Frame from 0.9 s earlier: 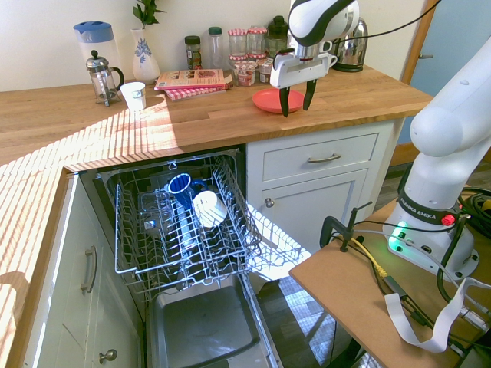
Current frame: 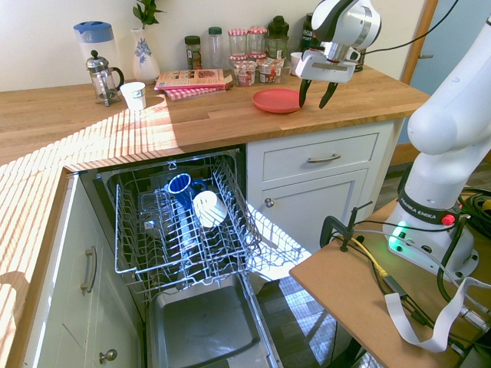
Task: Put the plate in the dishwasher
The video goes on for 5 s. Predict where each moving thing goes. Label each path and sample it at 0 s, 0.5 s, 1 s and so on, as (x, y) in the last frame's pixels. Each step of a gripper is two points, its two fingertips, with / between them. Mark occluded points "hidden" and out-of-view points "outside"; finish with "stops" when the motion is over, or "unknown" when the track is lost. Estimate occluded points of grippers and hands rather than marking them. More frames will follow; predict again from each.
red plate: (278, 100) (278, 100) (278, 100) (277, 100) (272, 98) (251, 83) (185, 86) (161, 147) (173, 192) (180, 223) (181, 232)
robot gripper: (301, 107)/(321, 108) (294, 99)/(312, 104) (289, 97)/(305, 101) (290, 99)/(301, 98) (289, 94)/(295, 93) (271, 76)/(274, 74) (199, 64)/(202, 61) (164, 121)/(166, 118) (163, 179)/(165, 176) (159, 216)/(161, 213) (155, 224)/(156, 221)

